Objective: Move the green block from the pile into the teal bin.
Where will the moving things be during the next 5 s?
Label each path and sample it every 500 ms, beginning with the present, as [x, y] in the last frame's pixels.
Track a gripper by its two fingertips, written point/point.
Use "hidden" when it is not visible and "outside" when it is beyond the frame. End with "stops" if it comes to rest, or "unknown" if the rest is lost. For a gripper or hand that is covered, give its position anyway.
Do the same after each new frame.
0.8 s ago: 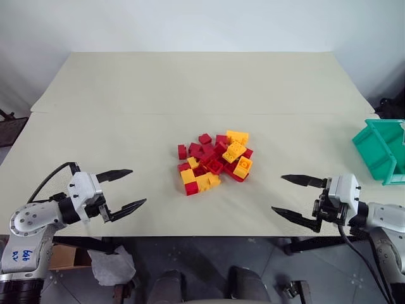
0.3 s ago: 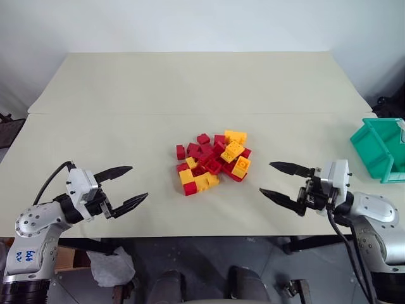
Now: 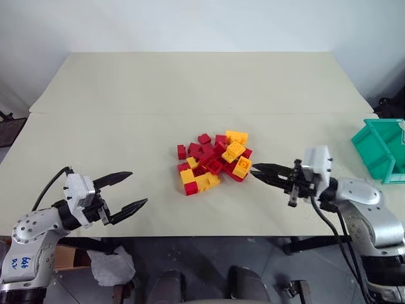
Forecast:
yellow block: [234, 151] [230, 151] [216, 136] [213, 136] [214, 130] [216, 123] stops
yellow block: [242, 167] [239, 166] [234, 153] [234, 148] stops
curved red block: [234, 172] [231, 171] [230, 164] stops
red block: [215, 167] [212, 166] [211, 166] [207, 184] [210, 185] stops
small red block: [246, 153] [243, 153] hidden [247, 146] [246, 147] [246, 147] [244, 146] [244, 145] hidden [245, 146] [246, 146]
left gripper: [133, 173]/[148, 199] [135, 179]/[151, 205] [146, 174]/[160, 201] [146, 170]/[161, 198] [148, 170]/[163, 197] [150, 170]/[165, 197] [150, 170]/[165, 197] [150, 170]/[165, 197] [150, 170]/[166, 196] [151, 169]/[166, 195] [164, 164]/[177, 192]
right gripper: [252, 165]/[249, 171] [229, 167]/[228, 168] [223, 143]/[223, 145] [196, 168]/[196, 170] [209, 149]/[209, 151] [222, 130]/[222, 132] [232, 133]/[227, 145] [231, 130]/[219, 152] [222, 135]/[212, 152] [219, 133]/[212, 147] outside

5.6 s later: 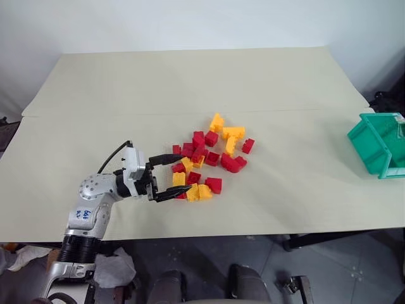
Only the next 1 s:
left gripper: [183, 156]/[192, 186] [180, 155]/[189, 184] [154, 157]/[166, 182]
right gripper: outside [393, 124]/[391, 129] [320, 146]/[309, 170]

